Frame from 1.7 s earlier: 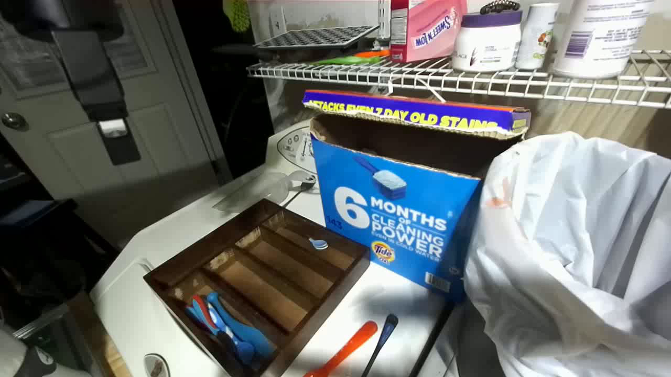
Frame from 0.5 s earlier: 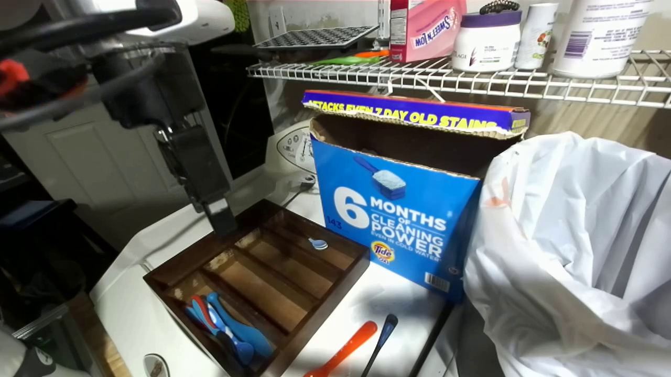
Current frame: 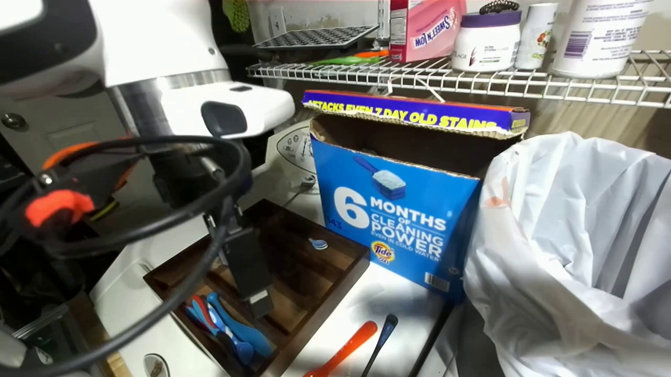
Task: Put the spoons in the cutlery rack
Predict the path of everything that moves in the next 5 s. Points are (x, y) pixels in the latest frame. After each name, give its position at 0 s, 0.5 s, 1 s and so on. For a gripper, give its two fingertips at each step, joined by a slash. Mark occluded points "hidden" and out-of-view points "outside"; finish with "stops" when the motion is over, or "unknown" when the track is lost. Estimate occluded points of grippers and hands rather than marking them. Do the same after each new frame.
gripper: (262, 310)/(241, 268) (265, 322)/(244, 278) (295, 336)/(267, 291) (317, 355)/(281, 307) (333, 369)/(294, 318) outside/(299, 324) outside/(304, 340) outside/(306, 330) outside/(312, 336) outside/(323, 342) outside/(333, 345)

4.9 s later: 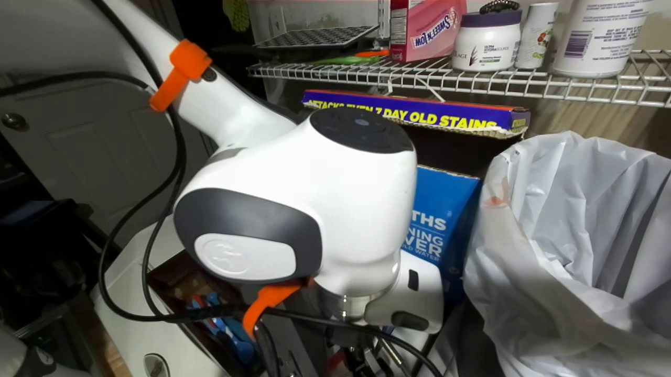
orange plastic spoon: (339, 355) (339, 355) (339, 355) (339, 355) (339, 355) (342, 355) (346, 354) (351, 345) (341, 325) (317, 307) (294, 300)
gripper: outside/(333, 349) outside/(338, 344) outside/(338, 341) (348, 365)/(335, 341) (343, 368)/(330, 343) (343, 372)/(329, 344) (340, 364)/(335, 354) (352, 359)/(346, 349) (340, 334)/(334, 325) (312, 317)/(307, 306) (285, 309)/(283, 298)

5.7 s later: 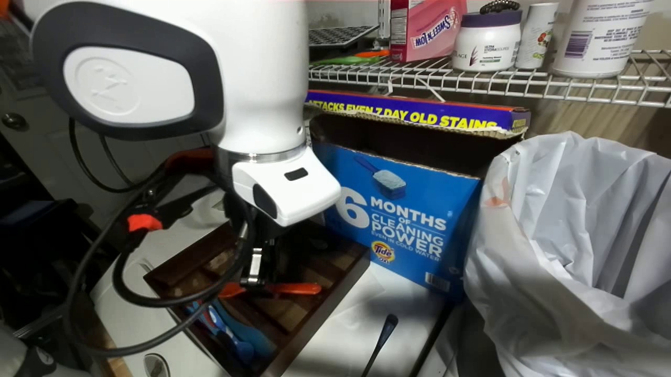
orange plastic spoon: (262, 289) (246, 287) (242, 284) (243, 282) (242, 279) (241, 281) (246, 286) (251, 295) (254, 303) stops
gripper: (267, 298)/(269, 288) (246, 295)/(251, 287) (238, 295)/(244, 288) (243, 292)/(249, 284) (243, 284)/(249, 277) (241, 290)/(247, 283) (242, 295)/(249, 288) (250, 298)/(256, 291) (249, 303)/(269, 281) (252, 304)/(282, 262) (267, 308)/(281, 258)

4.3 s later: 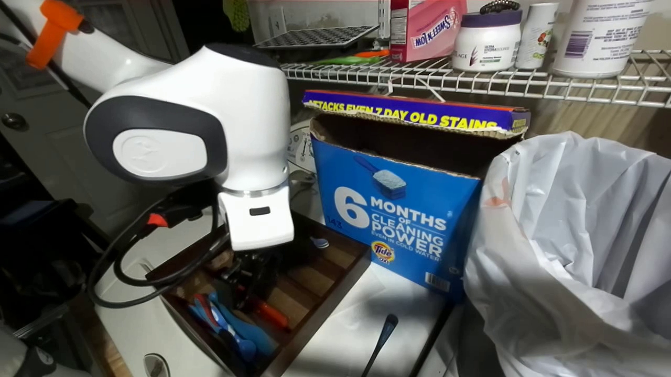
gripper: (244, 311)/(272, 277) (258, 299)/(283, 253) (279, 324)/(280, 270) (319, 347)/(292, 291) outside/(309, 327) outside/(326, 338) outside/(334, 345) outside/(350, 364) outside/(367, 375) outside/(368, 375) (360, 369)/(357, 366)

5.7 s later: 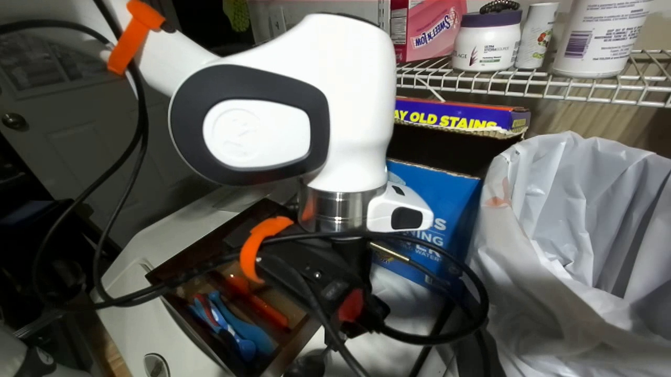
metal spoon: (339, 337) (305, 315) (284, 294) (282, 276) (280, 264) (278, 256) (278, 260) (279, 264) (284, 263) stops
gripper: (337, 348)/(333, 345) (306, 322)/(302, 319) (291, 300)/(289, 297) (282, 279)/(282, 276) (280, 268)/(281, 265) (276, 260)/(278, 257) (273, 264)/(275, 262) (276, 265)/(277, 263) (281, 264)/(283, 261) stops

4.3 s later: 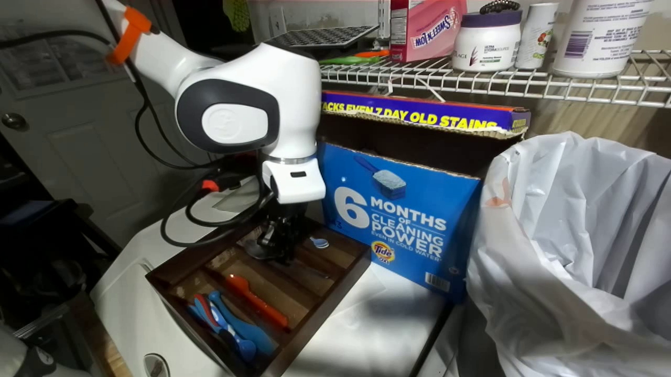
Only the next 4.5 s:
gripper: (281, 264)/(283, 261) (282, 264)/(284, 261) (283, 264)/(290, 256) (274, 271)/(288, 254) (269, 263)/(284, 245) (279, 259)/(284, 251) (284, 252)/(285, 249) (272, 248)/(273, 226) (257, 244)/(246, 211) (256, 236)/(239, 206)

